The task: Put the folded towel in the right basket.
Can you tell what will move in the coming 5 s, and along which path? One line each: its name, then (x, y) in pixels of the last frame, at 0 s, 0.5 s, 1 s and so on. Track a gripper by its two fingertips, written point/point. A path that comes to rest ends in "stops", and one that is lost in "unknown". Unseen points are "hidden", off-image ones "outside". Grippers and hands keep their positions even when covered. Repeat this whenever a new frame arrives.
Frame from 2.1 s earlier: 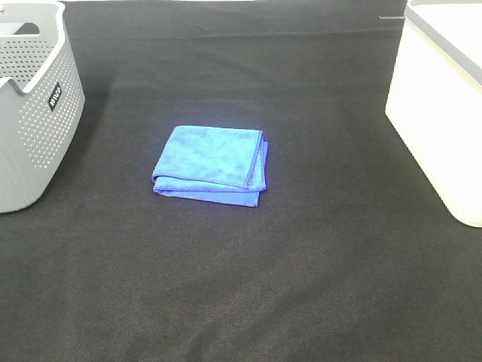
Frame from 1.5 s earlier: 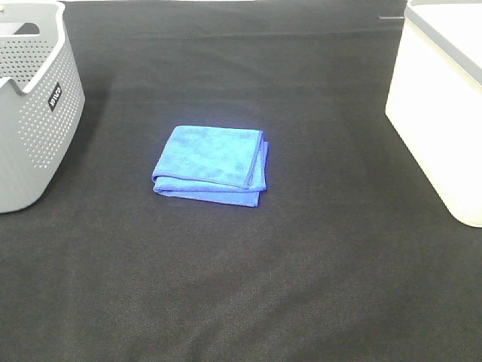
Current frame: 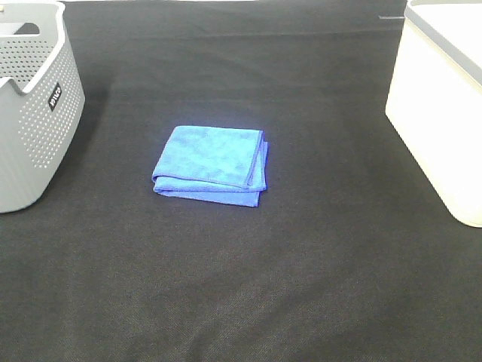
folded blue towel: (211, 165) (211, 165) (211, 165) (211, 165) (211, 165) (211, 165) (211, 165) (211, 165) (206, 165) (202, 164) (244, 114)
black robot gripper: outside outside outside outside outside outside (243, 119)/(293, 143) (243, 147)/(289, 168) (205, 148)/(244, 166) (213, 161)/(221, 163) (228, 134)/(235, 137)

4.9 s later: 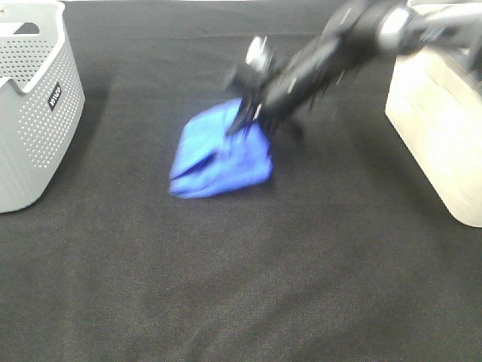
folded blue towel: (221, 152) (305, 11) hidden hidden hidden hidden hidden hidden hidden hidden hidden

